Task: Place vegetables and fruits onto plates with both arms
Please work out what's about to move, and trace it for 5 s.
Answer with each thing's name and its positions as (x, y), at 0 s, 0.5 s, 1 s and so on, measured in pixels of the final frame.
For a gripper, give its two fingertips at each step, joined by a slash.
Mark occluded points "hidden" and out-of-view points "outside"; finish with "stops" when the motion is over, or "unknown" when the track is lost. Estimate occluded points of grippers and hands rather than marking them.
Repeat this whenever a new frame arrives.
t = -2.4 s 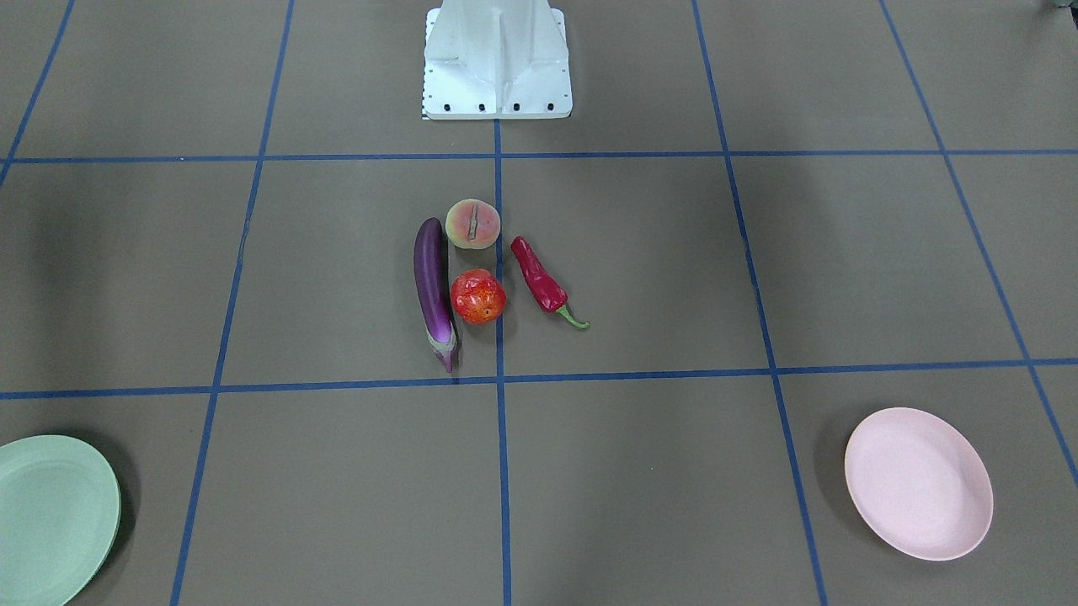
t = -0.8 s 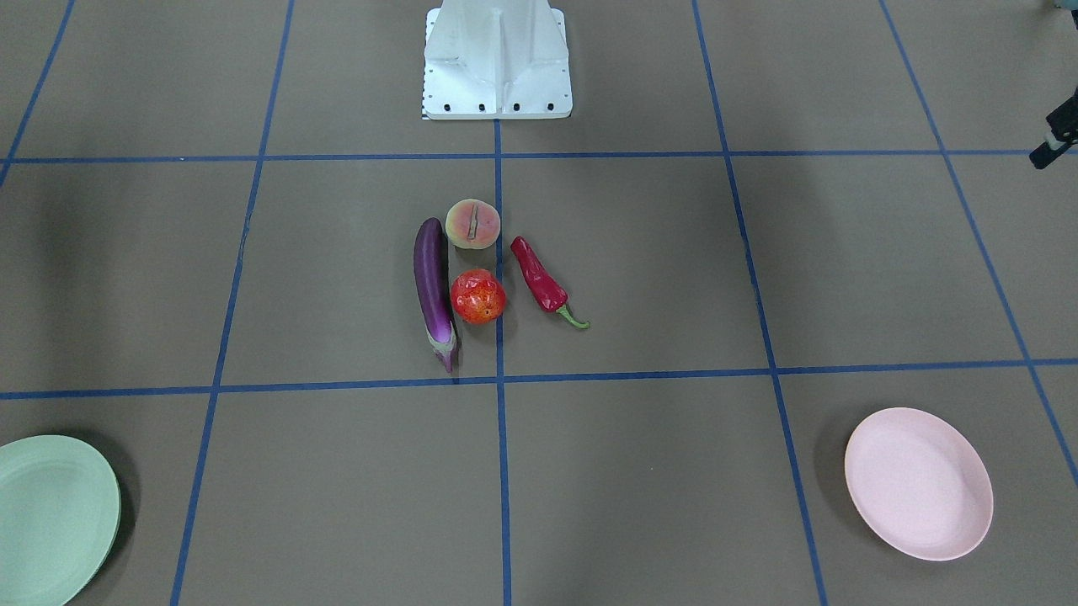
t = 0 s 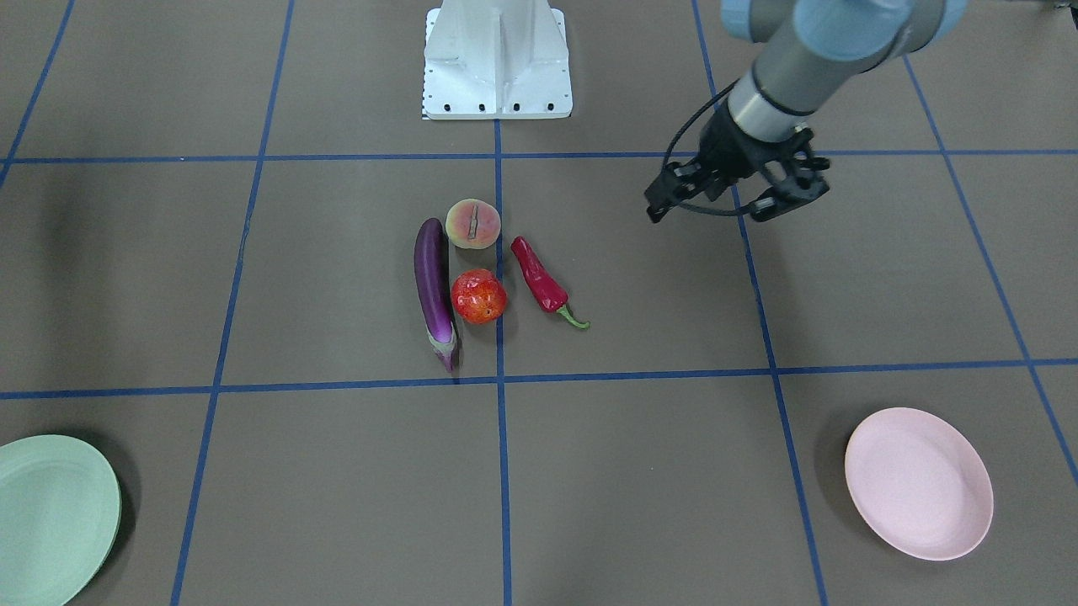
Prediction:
red chili pepper: (544, 281) (544, 281) (544, 281) (542, 283) (536, 291) (599, 291) (685, 304) (829, 357) (895, 425) (921, 467) (920, 481)
robot's left gripper: (696, 202)/(644, 221) (602, 251)/(552, 279) (573, 266)/(526, 296) (556, 284)/(516, 311) (540, 296)/(521, 308) (569, 301)/(548, 315) (724, 312)/(702, 322) (869, 389)/(848, 397) (926, 461)/(905, 471) (961, 488)/(939, 500) (988, 491)/(940, 519)
robot's right gripper: outside (9, 245)/outside (55, 245)/outside (68, 244)/(7, 257) (85, 243)/(24, 256) (128, 250)/(66, 263) (265, 261)/(202, 266) (382, 232)/(327, 234) (446, 223)/(391, 225) (484, 245)/(429, 244) (492, 269)/(436, 266)

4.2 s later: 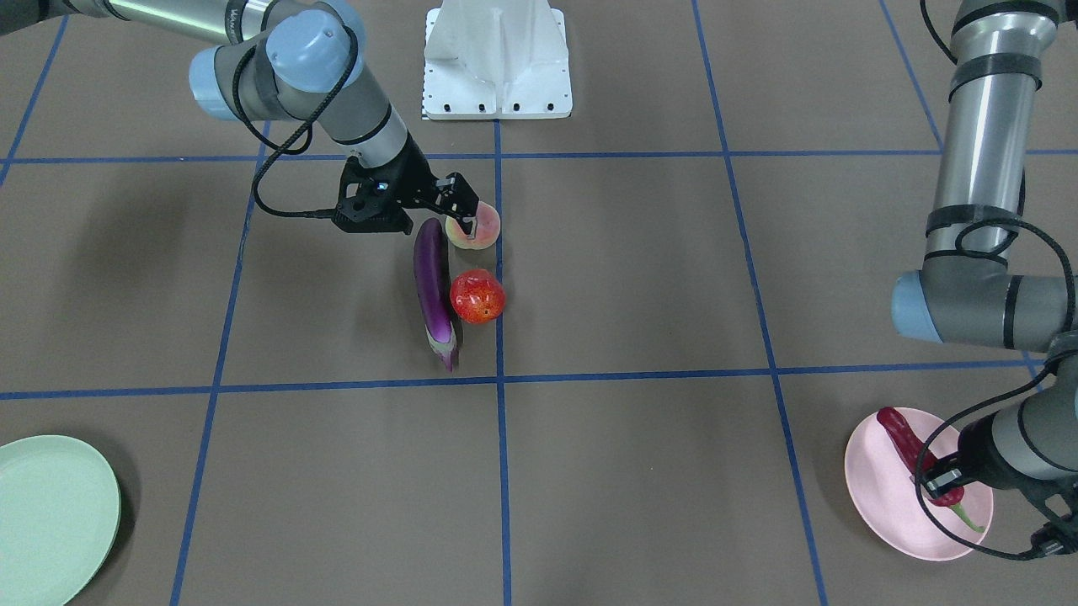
red chili pepper: (921, 460) (921, 474) (920, 488) stops
red pomegranate: (478, 296) (478, 296) (478, 296) (478, 298) (468, 306) (428, 332) (308, 388) (128, 467) (32, 510) (9, 522) (13, 522)
robot's left gripper: (941, 475)/(919, 486) (974, 495)/(947, 510) (991, 490)/(937, 522) (989, 490)/(935, 523) (971, 492)/(919, 527) (823, 448)/(774, 488) (605, 365)/(554, 400) (501, 306)/(448, 334) (464, 296)/(408, 318) stops
robot's right gripper: (468, 230)/(413, 231) (490, 258)/(435, 257) (497, 278)/(441, 275) (504, 296)/(449, 291) (497, 304)/(453, 299) (475, 320)/(431, 314) (329, 401)/(282, 390) (133, 492)/(82, 477) (19, 534)/outside (10, 541)/outside (5, 548)/outside

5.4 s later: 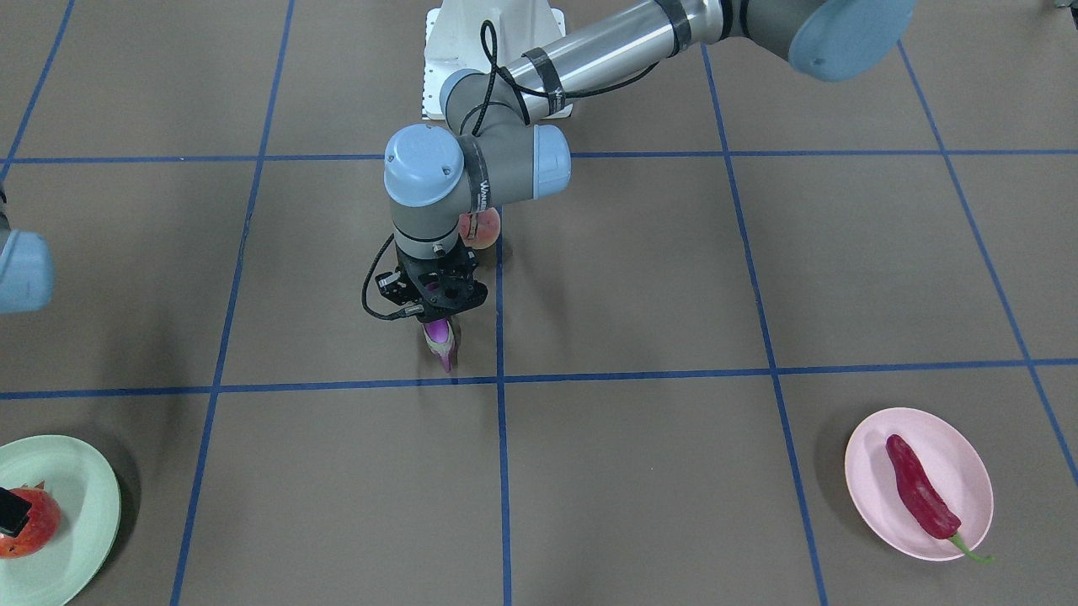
purple eggplant: (433, 291) (499, 345) (564, 399) (643, 444) (752, 465) (862, 487) (942, 504) (922, 505) (906, 507) stops
pink-yellow peach: (473, 224) (473, 224) (473, 224) (473, 224) (473, 224) (473, 224) (474, 224) (475, 224) (479, 223) (490, 216) (501, 209)
robot's left gripper: (439, 301)/(415, 308) (433, 320)/(409, 328) (501, 385)/(473, 396) (728, 478)/(704, 489) (963, 529)/(941, 542) (986, 528)/(965, 541) (961, 515)/(922, 537) (952, 504)/(897, 536) (938, 501)/(886, 534) (937, 501)/(884, 534) (929, 501)/(877, 535)
robot's right gripper: (15, 529)/outside (156, 400)/(88, 390) (301, 301)/(243, 293) (415, 252)/(359, 244) (473, 221)/(418, 215) (497, 227)/(443, 221) (509, 232)/(456, 227) (510, 232)/(455, 225) (507, 234)/(452, 226) stops

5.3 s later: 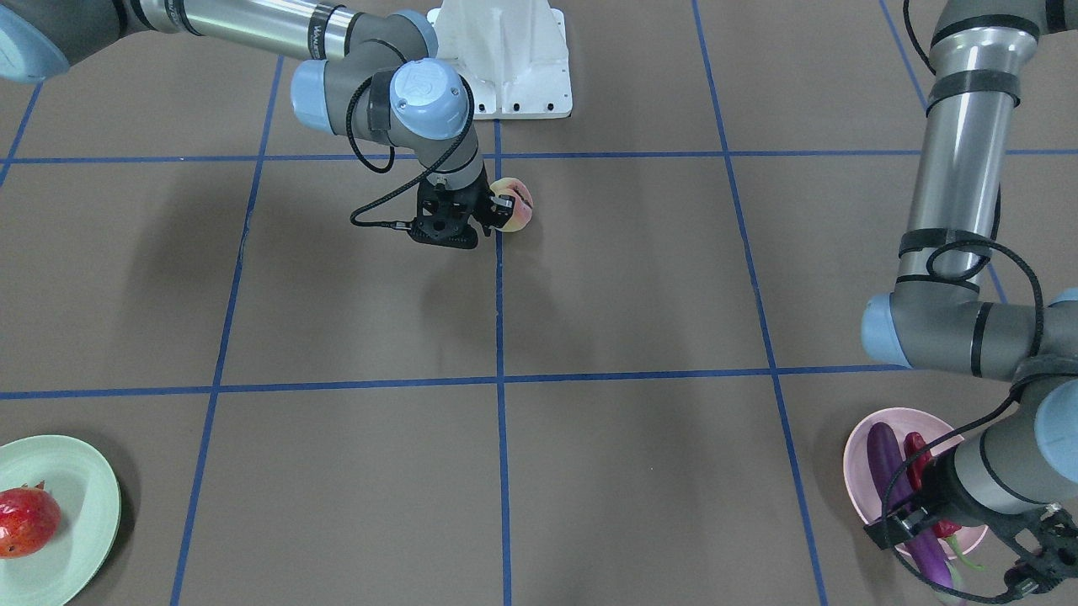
pink-yellow peach: (507, 205) (513, 214) (491, 224) (452, 233) (459, 230) (468, 226) (477, 223) (478, 222) (477, 222) (463, 236) (383, 312)
robot's left gripper: (922, 500)/(871, 534) (916, 494)/(866, 528) (902, 488)/(853, 522) (893, 483)/(846, 518) (881, 479)/(834, 514) (868, 475)/(821, 510) (867, 475)/(820, 509) (864, 474)/(817, 509) (860, 474)/(814, 509) (857, 473)/(811, 510) (848, 473)/(801, 508)
robot's right gripper: (493, 231)/(462, 227) (490, 228)/(485, 228) (521, 233)/(475, 226) (531, 230)/(476, 219) (523, 237)/(467, 227) (516, 238)/(460, 228) (512, 234)/(457, 226) (509, 227)/(454, 220) (507, 220)/(452, 213) (501, 217)/(456, 213) (454, 270)/(405, 265)

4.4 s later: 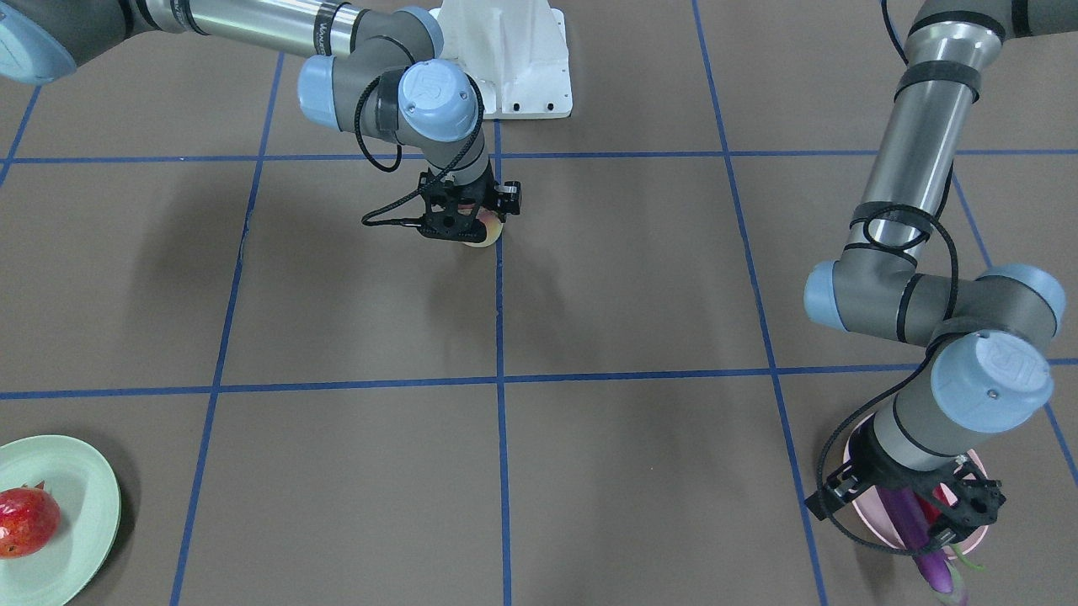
red pomegranate: (22, 520) (22, 520) (22, 520) (22, 520) (22, 520) hidden hidden hidden (3, 492) stops
pink-yellow peach: (477, 222) (397, 299) (302, 375) (168, 450) (64, 507) (39, 514) (49, 509) (61, 502) (74, 496) stops
robot's left gripper: (858, 473)/(812, 509) (850, 474)/(804, 510) (829, 460)/(783, 494) (811, 452)/(766, 486) (807, 450)/(762, 484) (806, 450)/(761, 484) (804, 445)/(758, 477) (853, 407)/(801, 423) (958, 348)/(901, 347) (1009, 287)/(949, 281) outside/(1044, 230)
robot's right gripper: (502, 217)/(458, 213) (474, 250)/(426, 245) (320, 381)/(264, 378) (153, 470)/(88, 465) (112, 492)/(45, 486) (102, 492)/(21, 488) (106, 492)/(24, 490) (106, 445)/(23, 444) (76, 327)/outside (34, 281)/outside outside

